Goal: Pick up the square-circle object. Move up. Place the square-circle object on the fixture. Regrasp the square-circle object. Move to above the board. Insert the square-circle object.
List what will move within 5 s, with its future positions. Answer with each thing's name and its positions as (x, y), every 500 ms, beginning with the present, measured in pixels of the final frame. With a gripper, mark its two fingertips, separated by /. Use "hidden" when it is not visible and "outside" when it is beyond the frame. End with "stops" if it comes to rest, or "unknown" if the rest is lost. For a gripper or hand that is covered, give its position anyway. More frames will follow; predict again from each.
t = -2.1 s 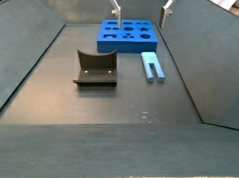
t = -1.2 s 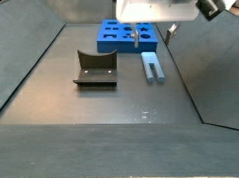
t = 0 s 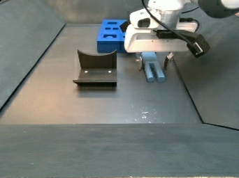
light blue square-circle peg: (152, 66) (154, 66) (152, 66) (152, 63) (154, 52) (157, 39) (158, 25) (157, 10) hidden hidden hidden
gripper: (141, 68)/(163, 67) (147, 68)/(157, 67) (145, 68)/(155, 67) (145, 66)/(155, 66) (146, 55)/(157, 55) (147, 44)/(159, 44) (150, 27)/(163, 27) (151, 13)/(164, 13) (138, 5)/(152, 7) (124, 2)/(139, 3) (111, 6)/(126, 7)

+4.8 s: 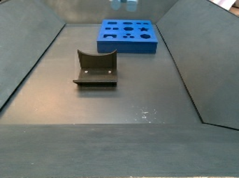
light blue square-circle peg: hidden (112, 12) (102, 15) (96, 16) (98, 32) (97, 47) (97, 56) stops
gripper: (115, 1)/(130, 2) (105, 16)/(119, 17) (94, 17)/(109, 18) (88, 16)/(103, 16) (91, 27)/(104, 27) (91, 51)/(103, 50) (91, 59)/(102, 59) (82, 53)/(109, 54) (78, 34)/(108, 35) (87, 29)/(117, 29) (104, 29)/(134, 29)

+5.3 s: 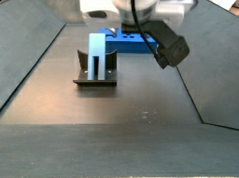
gripper: (115, 33)/(145, 33) (122, 37)/(146, 40) (124, 39)/(145, 43) (125, 40)/(142, 43) (127, 43)/(138, 40) (132, 45)/(134, 35) (134, 46)/(135, 35) (134, 46)/(136, 35) (124, 45)/(126, 34) (113, 45)/(112, 34) (104, 46)/(101, 34)

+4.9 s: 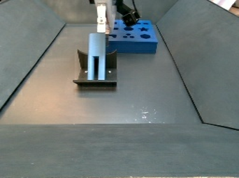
light blue square-circle peg: (97, 56) (96, 54) (94, 36) (90, 15) hidden hidden hidden hidden hidden hidden hidden
gripper: (105, 45)/(103, 34) (99, 43)/(98, 38) (97, 24)/(95, 16) (93, 4)/outside outside outside outside outside outside outside outside

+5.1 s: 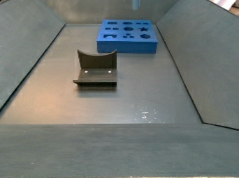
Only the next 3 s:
light blue square-circle peg: hidden (139, 0) (140, 0) (139, 5) (140, 6) (142, 8) (143, 13)
gripper: outside outside outside outside outside outside (145, 0)/(145, 2)

